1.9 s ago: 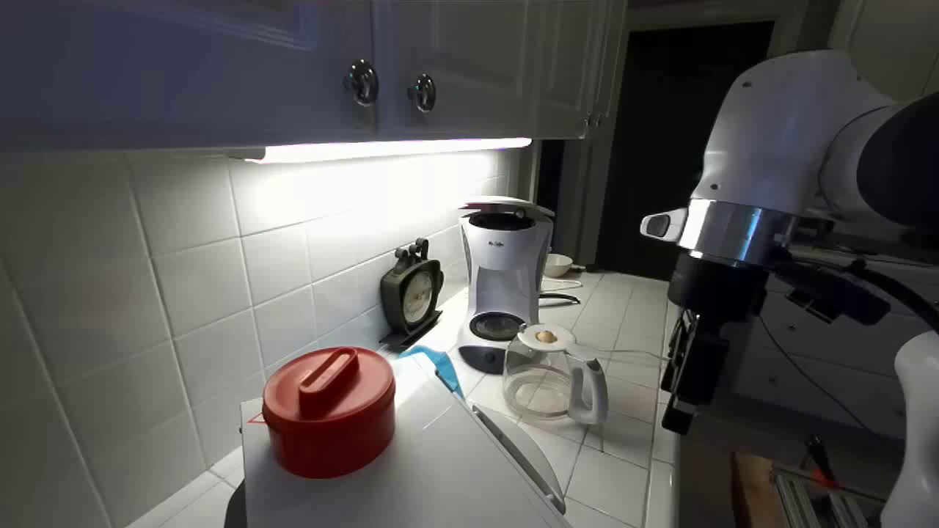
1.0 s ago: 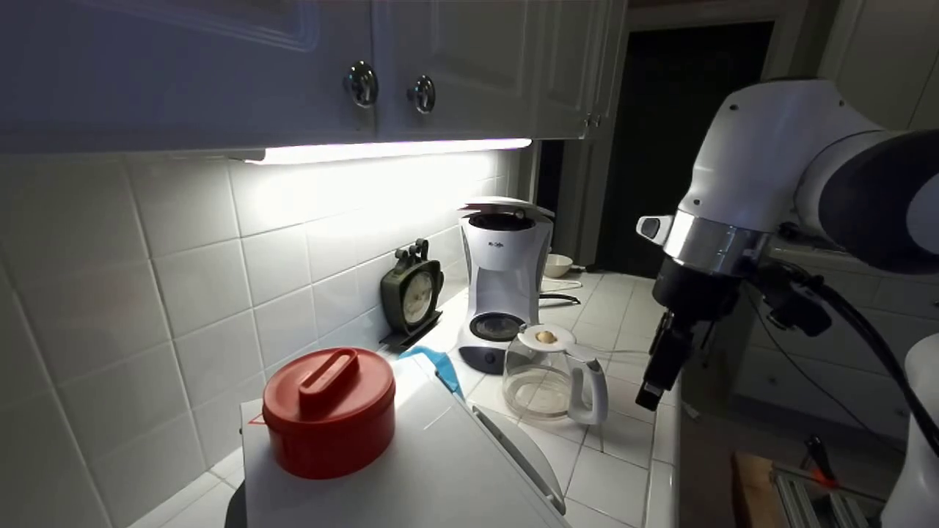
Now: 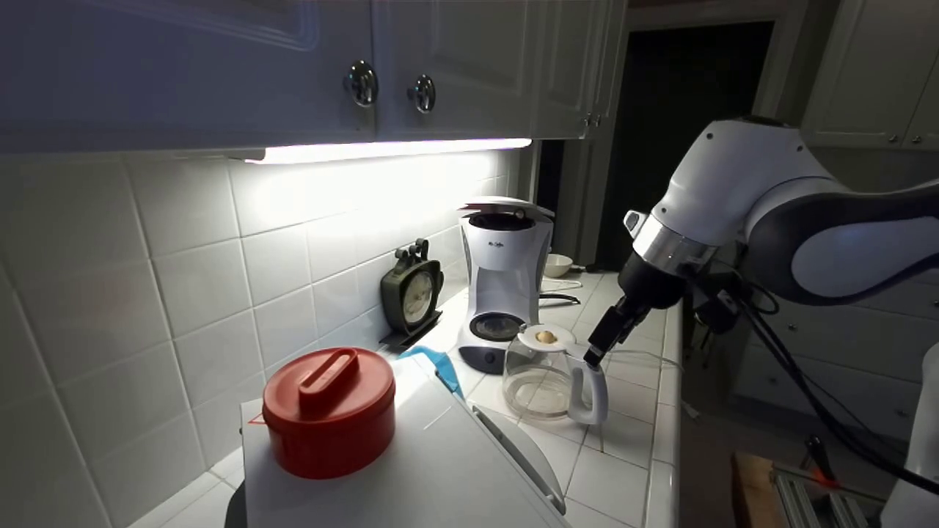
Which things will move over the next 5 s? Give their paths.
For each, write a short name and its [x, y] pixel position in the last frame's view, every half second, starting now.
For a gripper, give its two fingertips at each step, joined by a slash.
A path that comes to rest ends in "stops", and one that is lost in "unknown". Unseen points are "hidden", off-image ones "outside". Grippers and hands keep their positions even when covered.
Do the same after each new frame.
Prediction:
glass coffee carafe with white handle: [547, 374] [547, 374] [547, 374] [547, 374] [547, 374] [541, 374] [538, 377] [539, 378] [561, 388] [560, 385] [543, 375]
gripper: [615, 339]/[590, 360] [615, 332]/[589, 352] [606, 341]/[580, 361] [601, 357]/[576, 380] [597, 370]/[579, 389] [591, 379]/[583, 388] [590, 380]/[581, 389] [587, 371]/[579, 380] [584, 347]/[576, 357] [585, 341]/[578, 350] [568, 337]/[560, 346]

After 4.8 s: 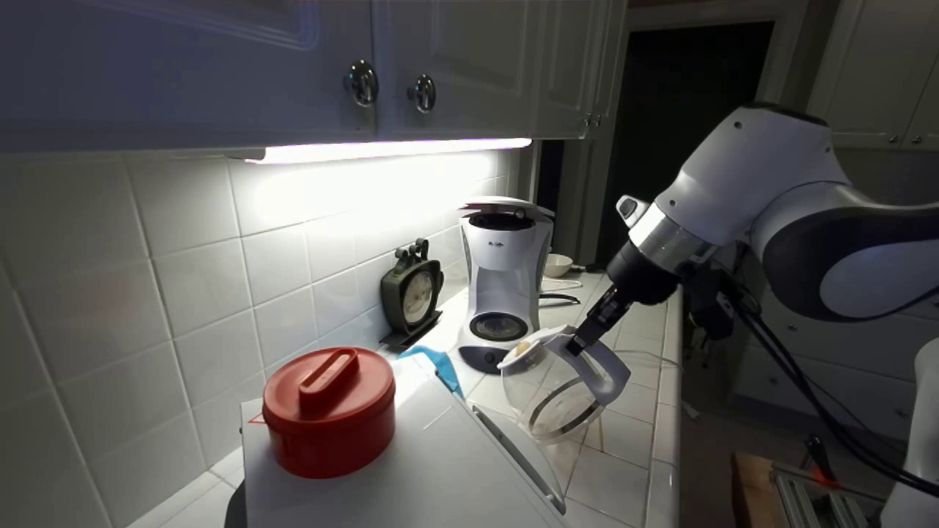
glass coffee carafe with white handle: [556, 383] [523, 364] [482, 348] [442, 336] [423, 359] [427, 368] [427, 364] [419, 370] [419, 374] [423, 378] [425, 381]
gripper: [578, 340]/[571, 349] [547, 329]/[539, 338] [504, 307]/[496, 315] [467, 302]/[459, 310] [445, 323]/[437, 333] [444, 336]/[437, 346] [447, 324]/[440, 333] [440, 339]/[434, 349] [447, 365]/[437, 386] [461, 365]/[447, 398] [502, 346]/[483, 377]

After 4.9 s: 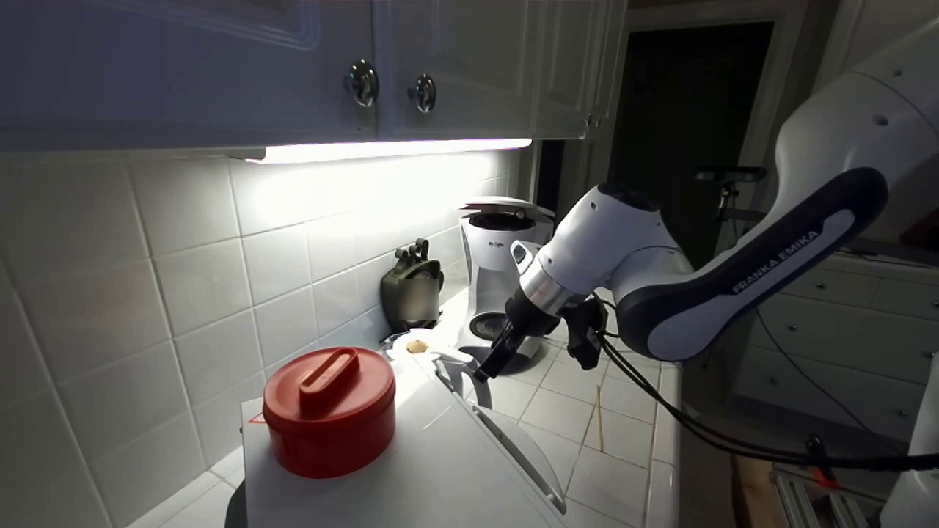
gripper: [498, 347]/[479, 378] [519, 359]/[497, 393] [530, 324]/[504, 352] [532, 294]/[510, 320] [530, 285]/[512, 315] [545, 263]/[529, 291] [561, 254]/[543, 280] [563, 282]/[538, 305] [553, 306]/[530, 319] [527, 317]/[521, 320] [510, 331]/[508, 331]

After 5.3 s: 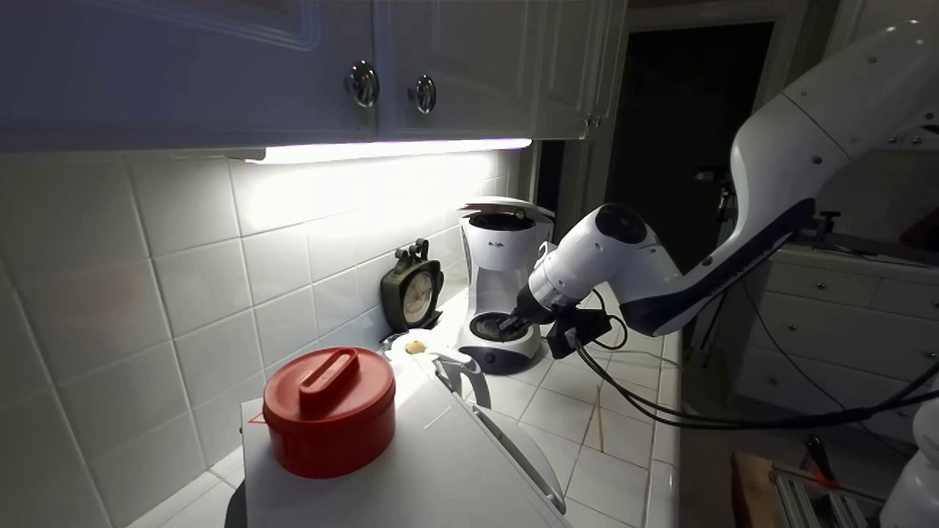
gripper: [502, 338]/[501, 339] [497, 348]/[496, 349] [489, 352]/[488, 353] [483, 362]/[482, 363] [483, 364]/[482, 365] [484, 362]/[483, 363] [485, 361]/[484, 362] [485, 356]/[485, 357] stops

